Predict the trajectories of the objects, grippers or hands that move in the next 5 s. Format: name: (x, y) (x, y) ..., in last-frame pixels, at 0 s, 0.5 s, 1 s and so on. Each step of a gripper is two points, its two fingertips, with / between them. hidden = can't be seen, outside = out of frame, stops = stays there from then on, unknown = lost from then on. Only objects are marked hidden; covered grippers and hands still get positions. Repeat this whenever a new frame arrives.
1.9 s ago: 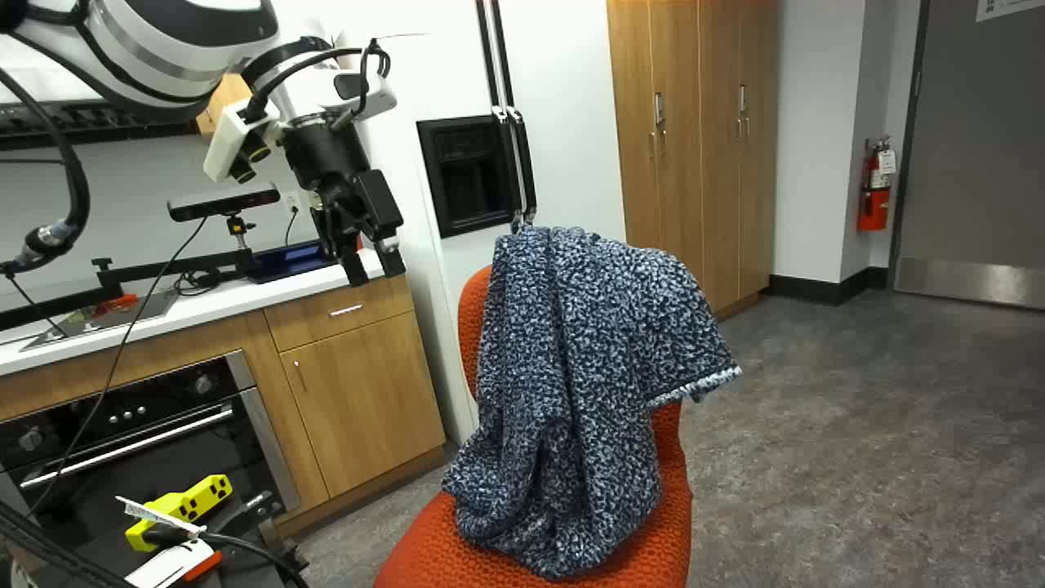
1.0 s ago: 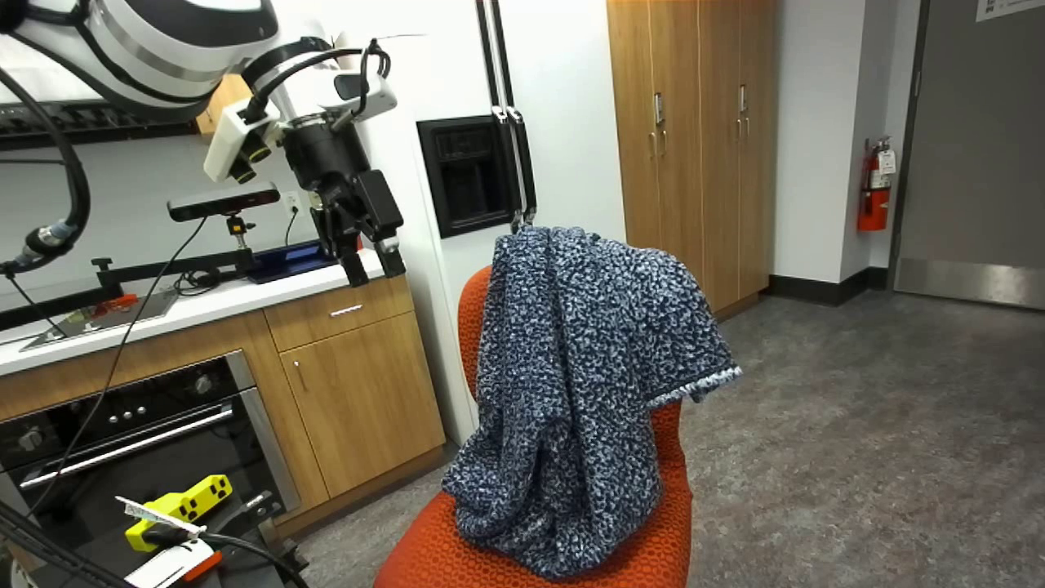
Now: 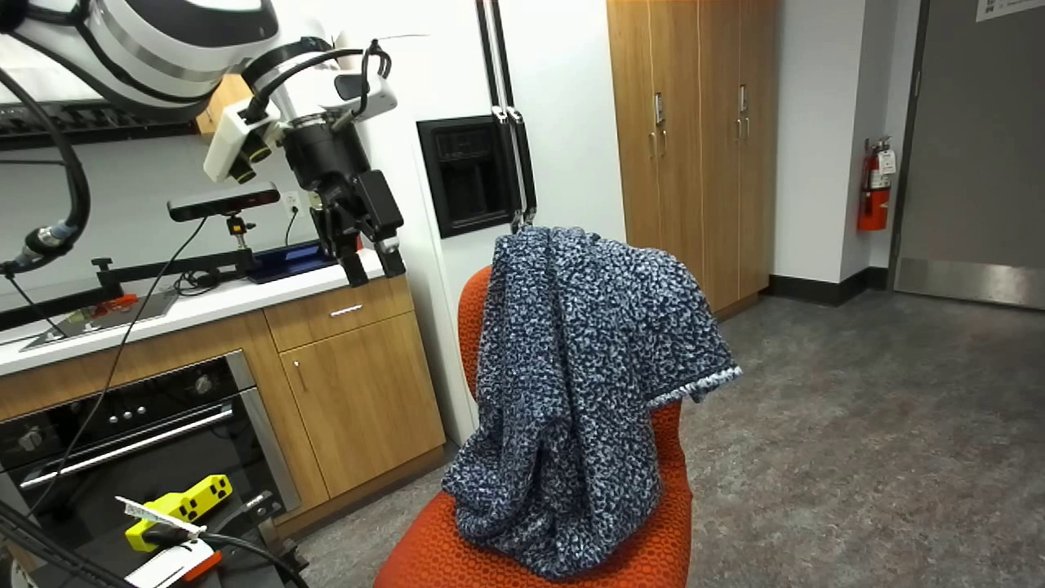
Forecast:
gripper: (397, 273)/(364, 284) (421, 257)/(381, 269) (472, 217)/(432, 230) (482, 203)/(442, 215) (483, 203)/(443, 215) (486, 204)/(447, 215) (520, 204)/(481, 216) (535, 211)/(497, 223) (540, 230)/(503, 242) (551, 250)/(516, 261) (544, 248)/(529, 253)

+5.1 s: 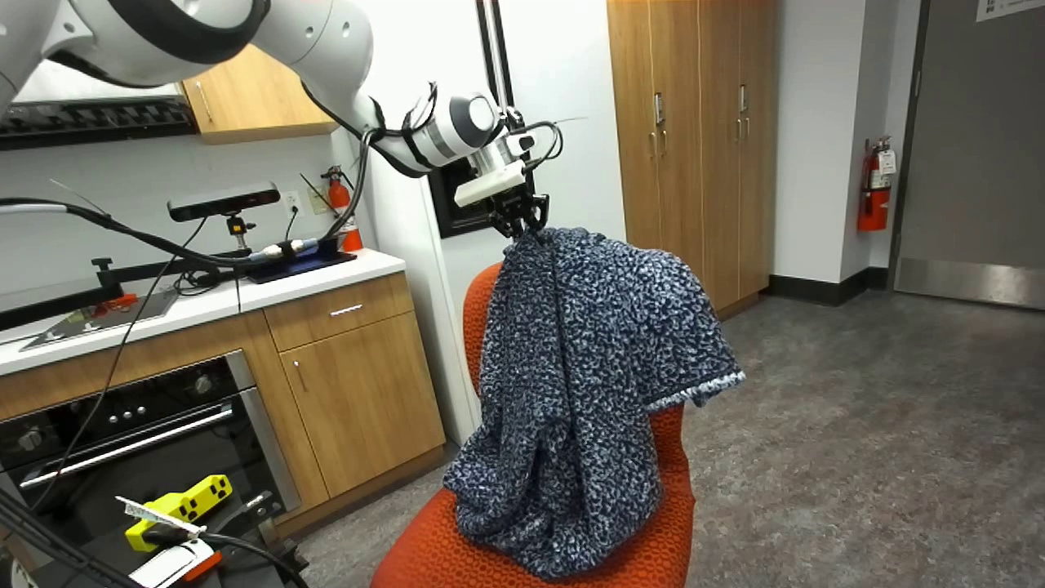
blue speckled towel: (581, 394) (581, 390) (576, 377) (561, 365) (549, 370) (537, 379) (526, 385) (492, 436) (484, 441) (516, 426) (535, 444)
gripper: (543, 246)/(531, 250) (536, 228)/(533, 229) (528, 192)/(524, 193) (496, 171)/(492, 173) (465, 192)/(462, 193) (434, 235)/(431, 236) (414, 244)/(411, 244) (399, 252)/(397, 251) (405, 249)/(402, 250) (468, 215)/(465, 216) (516, 243)/(511, 243)

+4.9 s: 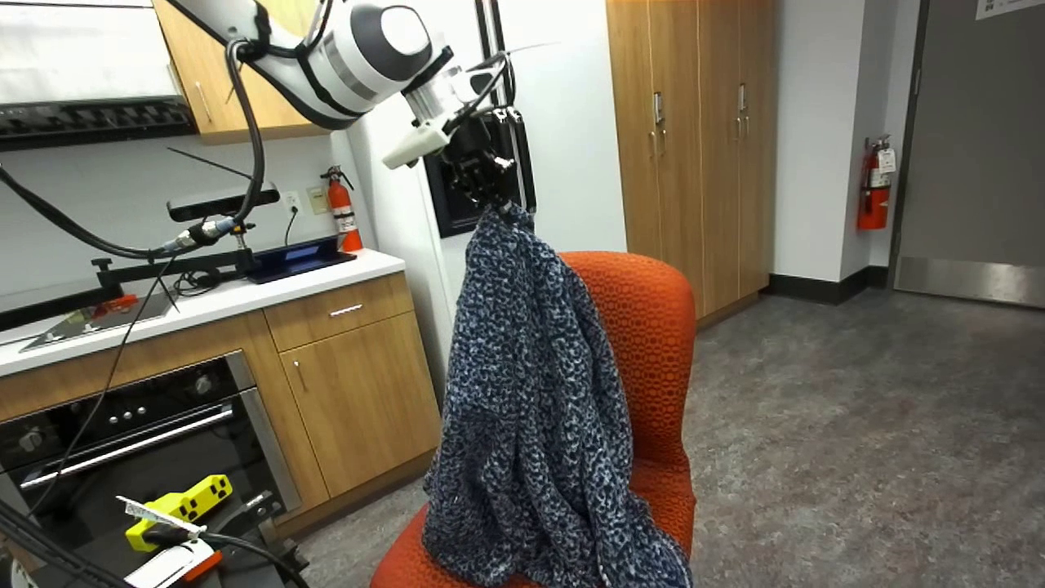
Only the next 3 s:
blue speckled towel: (534, 430) (537, 485) (538, 494) (540, 500) stops
gripper: (511, 228)/(508, 229) (512, 254)/(492, 257) (498, 223)/(459, 235) (475, 207)/(439, 221) stops

